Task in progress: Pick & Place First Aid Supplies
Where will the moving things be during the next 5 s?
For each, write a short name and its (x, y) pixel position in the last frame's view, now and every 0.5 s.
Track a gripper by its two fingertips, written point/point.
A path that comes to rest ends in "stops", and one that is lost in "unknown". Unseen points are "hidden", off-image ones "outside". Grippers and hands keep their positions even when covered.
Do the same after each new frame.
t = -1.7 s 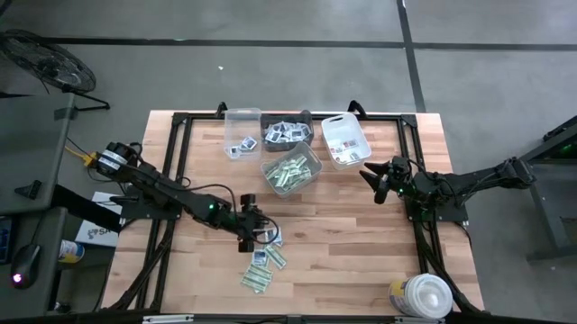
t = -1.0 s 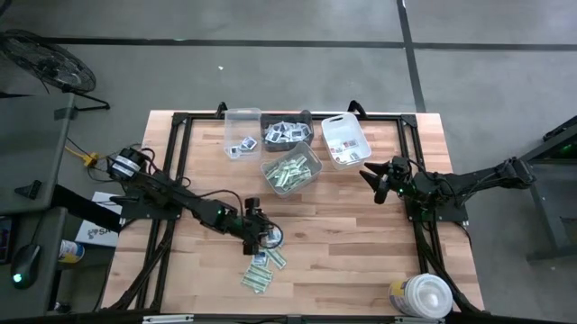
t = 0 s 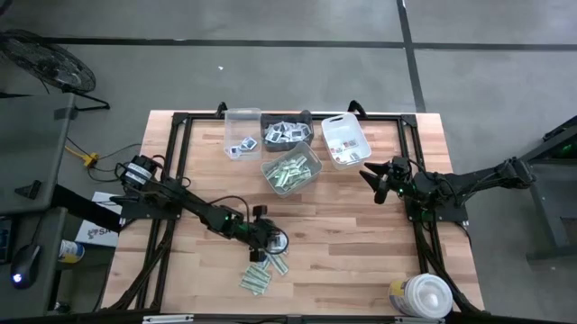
white and blue wipe packet: (278, 240) (278, 241) (273, 238) (267, 233) (263, 227) (270, 195) (279, 158) (286, 130) (287, 133) stops
robot's left gripper: (270, 234)/(269, 240) (269, 239)/(269, 240) (263, 236)/(263, 236) (260, 227)/(260, 227) (259, 221)/(259, 221) (269, 197)/(269, 197) (274, 150)/(274, 150) (277, 126)/(277, 126) (274, 126)/(274, 126) (271, 127)/(273, 132) (267, 139)/(268, 145)

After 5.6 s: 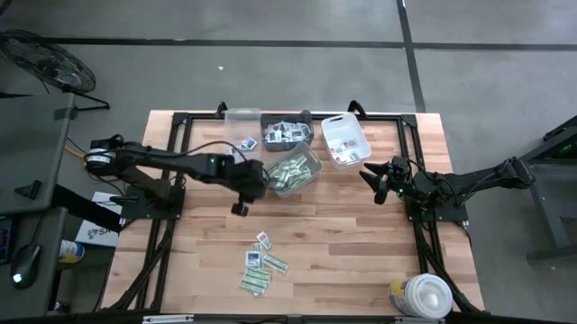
robot's left gripper: (263, 190)/(261, 196) (268, 224)/(263, 229) (275, 236)/(270, 240) (279, 234)/(268, 242) (278, 238)/(269, 245) (278, 237)/(269, 244) (275, 240)/(268, 248) (271, 244)/(270, 246) (270, 244)/(270, 244) (275, 239)/(275, 239) (299, 206)/(299, 206)

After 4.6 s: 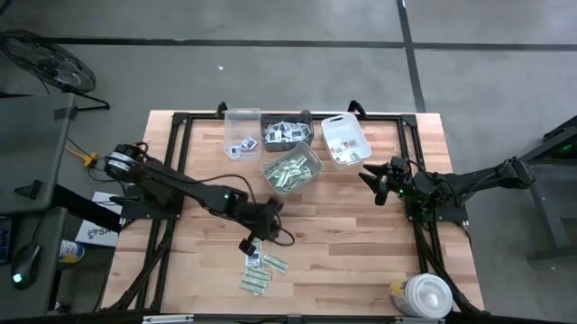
small white and red packet: hidden hidden (305, 127) (306, 126) (307, 123) (307, 122) (307, 122) (307, 122) (307, 123) (318, 123) (343, 123)
robot's left gripper: (278, 236)/(278, 236) (304, 195)/(304, 195) (307, 136)/(307, 136) (305, 121)/(305, 121) (310, 121)/(310, 121) (307, 114)/(307, 114) (307, 115)/(307, 115) (308, 116)/(308, 116) (308, 116)/(308, 117) (304, 110)/(309, 119) (281, 106)/(287, 117)
robot's right gripper: (359, 173)/(363, 166) (359, 172)/(363, 165) (360, 171)/(364, 164) (367, 157)/(370, 153) (351, 145)/(356, 139) (311, 137)/(318, 129) (302, 127)/(309, 120) (303, 125)/(304, 123) (303, 126)/(303, 126) (307, 126)/(307, 126) (335, 128)/(335, 128)

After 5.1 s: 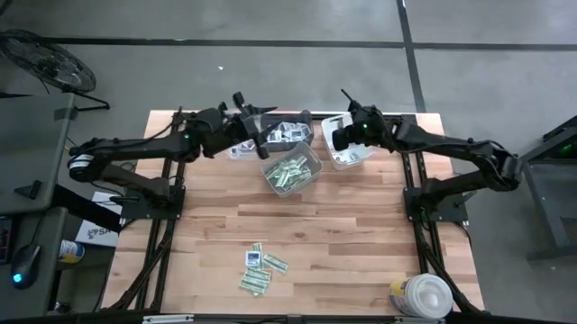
small white and red packet: (347, 124) (350, 136) hidden hidden hidden (346, 148) stops
robot's left gripper: (277, 106)/(282, 118) (260, 114)/(264, 126) (251, 132)/(253, 144) (246, 150)/(245, 161) (241, 172)/(238, 182) (242, 198)/(238, 207) (242, 202)/(239, 212) (244, 199)/(242, 209) (247, 193)/(246, 203) (248, 193)/(247, 203) (247, 212)/(244, 221)
robot's right gripper: (338, 129)/(338, 129) (341, 141)/(341, 141) (345, 146)/(345, 146) (342, 148)/(348, 148) (353, 134)/(359, 134) (360, 140)/(366, 139) (342, 165)/(347, 163) (353, 166)/(355, 164) (360, 177)/(361, 172) (360, 189)/(360, 182) (360, 189)/(360, 181)

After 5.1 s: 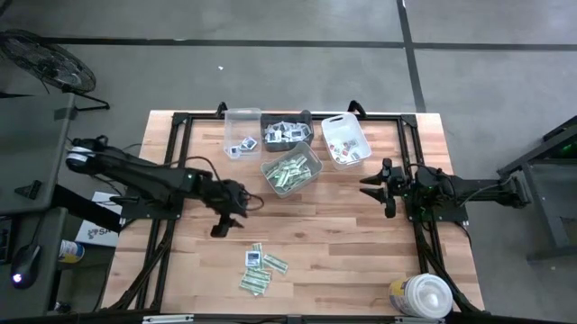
dark blue square packet: (253, 259) (253, 259) (253, 259) (254, 260) (255, 261) (256, 263) (256, 262) (251, 254) (255, 230) (260, 205) (257, 175)
robot's left gripper: (247, 217)/(244, 227) (249, 240)/(246, 249) (250, 245)/(248, 255) (250, 246)/(248, 255) (248, 241)/(246, 251) (247, 247)/(246, 252) (245, 251)/(245, 251) (244, 247)/(244, 247) (252, 233)/(252, 233) (264, 200)/(264, 200) (258, 173)/(258, 173)

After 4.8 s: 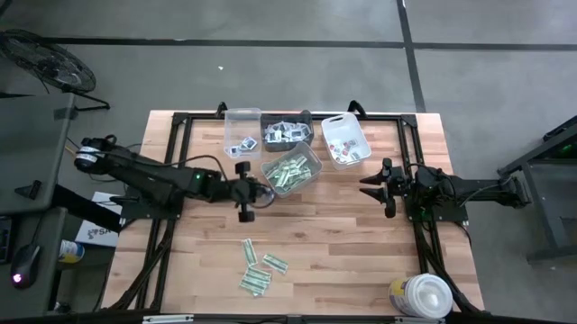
dark blue square packet: (263, 191) (247, 152) (239, 138) hidden (237, 137) stops
robot's left gripper: (265, 190)/(265, 190) (242, 148)/(242, 148) (235, 132)/(235, 132) (234, 129)/(234, 129) (237, 127)/(237, 131) (239, 126)/(238, 134) (233, 156)/(231, 163) (229, 183)/(229, 191) (239, 217)/(239, 225) (245, 237)/(246, 245) (246, 236)/(247, 244)

